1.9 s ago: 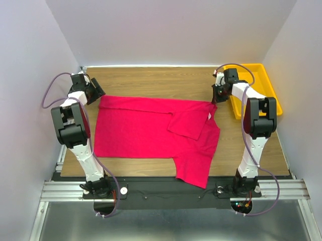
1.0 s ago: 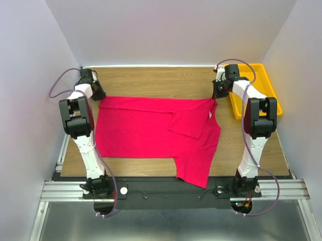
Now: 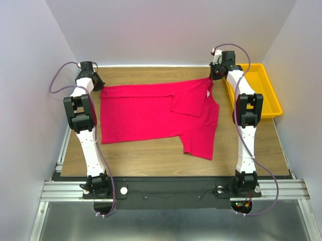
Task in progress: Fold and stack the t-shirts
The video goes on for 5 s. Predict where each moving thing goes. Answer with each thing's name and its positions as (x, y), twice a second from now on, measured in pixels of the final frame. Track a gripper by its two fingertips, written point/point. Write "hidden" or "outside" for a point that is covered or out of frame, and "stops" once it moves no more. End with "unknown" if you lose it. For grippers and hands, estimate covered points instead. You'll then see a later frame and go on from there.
robot's left gripper: (102, 88)/(102, 88) (95, 82)/(101, 77) (90, 104)/(101, 97) (103, 137)/(110, 128) (103, 143)/(108, 135) (106, 138)/(106, 138) (106, 137)/(106, 137) (107, 136)/(107, 136) (107, 136)/(107, 136) (107, 135)/(107, 135) (107, 128)/(107, 128)
robot's right gripper: (212, 77)/(212, 77) (208, 73)/(215, 71) (207, 122)/(210, 110) (211, 144)/(212, 133) (211, 144)/(213, 134) (213, 146)/(214, 135) (216, 157)/(214, 146) (212, 157)/(210, 150) (211, 153)/(210, 150) (210, 145)/(210, 145) (207, 122)/(207, 122)

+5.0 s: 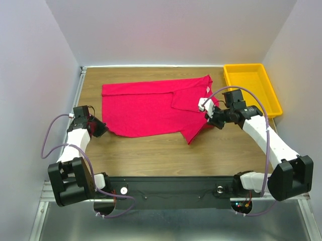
red t-shirt: (160, 108) (160, 106) (160, 104) (160, 102) (160, 101) stops
robot's left gripper: (107, 128)/(107, 128) (107, 125)/(107, 125) (106, 121)/(106, 121) (105, 116)/(105, 116) (104, 111)/(104, 111) (104, 110)/(104, 110) (105, 110)/(105, 110) (105, 111)/(105, 111) (105, 109)/(105, 109) (105, 107)/(105, 107) (106, 105)/(106, 105)
robot's right gripper: (207, 123)/(207, 123) (210, 112)/(210, 112) (212, 105)/(212, 105) (212, 99)/(212, 99) (210, 95)/(210, 95) (210, 95)/(210, 95) (210, 90)/(210, 90) (208, 89)/(208, 89) (208, 88)/(208, 88) stops

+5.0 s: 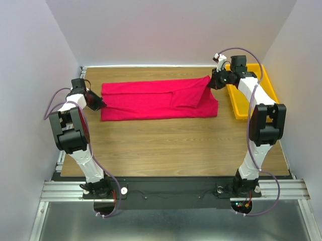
robot's right gripper: (208, 86)/(208, 86) (208, 85)/(208, 85) (207, 84)/(207, 84) (207, 84)/(207, 84) (207, 85)/(207, 85) (207, 85)/(207, 85) (206, 85)/(206, 85) (206, 82)/(206, 82) (205, 79)/(205, 79) (203, 81)/(203, 81) (202, 75)/(206, 74)

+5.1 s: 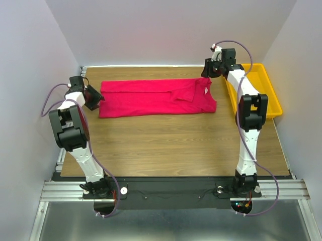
robot's left gripper: (99, 106)/(104, 99) (88, 96)/(99, 89) (94, 108)/(104, 101) (94, 108)/(104, 101) (95, 108)/(104, 101) (95, 110)/(105, 102) (99, 116)/(107, 109) (103, 122)/(110, 115) (104, 118)/(109, 112) (103, 113)/(109, 108) (104, 112)/(109, 107)
robot's right gripper: (201, 75)/(206, 74) (195, 93)/(198, 92) (192, 96)/(196, 97) (190, 98)/(191, 99) (186, 85)/(186, 86) (178, 85)/(182, 85) (190, 90)/(194, 87) (213, 109)/(218, 108) (212, 110)/(217, 108) (209, 110)/(214, 108) (211, 109)/(212, 109)

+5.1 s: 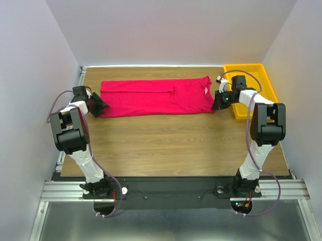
red t-shirt: (158, 97) (158, 97) (158, 97) (158, 97) (158, 97) (158, 97) (158, 102) (157, 108) stops
robot's left gripper: (104, 112)/(109, 106) (104, 112)/(109, 106) (98, 107)/(106, 99) (90, 101)/(99, 93) (94, 117)/(102, 110) (100, 116)/(100, 115) (107, 128)/(107, 128) (112, 140)/(112, 140) (102, 134)/(110, 127) (138, 78)/(147, 79) (154, 82)/(161, 86)
robot's right gripper: (212, 109)/(212, 109) (215, 109)/(215, 109) (217, 104)/(221, 103) (199, 106)/(202, 102) (200, 113)/(203, 110) (200, 112)/(204, 109) (202, 110)/(206, 107) (203, 112)/(207, 109) (204, 111)/(208, 108) (211, 104)/(215, 102) (211, 105)/(215, 103)

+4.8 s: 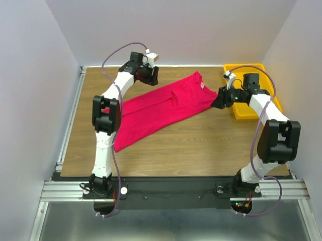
red t-shirt: (157, 110) (157, 110) (157, 110) (157, 110) (141, 112) (135, 114) (133, 115) (133, 115) (139, 115) (155, 115) (166, 114)
robot's left gripper: (151, 80)/(158, 83) (154, 84)/(161, 88) (153, 89)/(158, 91) (155, 91)/(155, 91) (134, 93)/(134, 93) (121, 98)/(125, 98) (98, 78)/(112, 74) (90, 91)/(105, 86) (88, 92)/(104, 86) (93, 95)/(108, 90) (107, 107)/(120, 102)
robot's right gripper: (211, 105)/(215, 102) (211, 108)/(216, 106) (211, 108)/(216, 106) (212, 108)/(216, 106) (212, 109)/(216, 107) (200, 114)/(203, 112) (175, 106)/(180, 108) (165, 102)/(169, 105) (170, 105)/(170, 105) (193, 105)/(193, 105) (200, 105)/(206, 109)

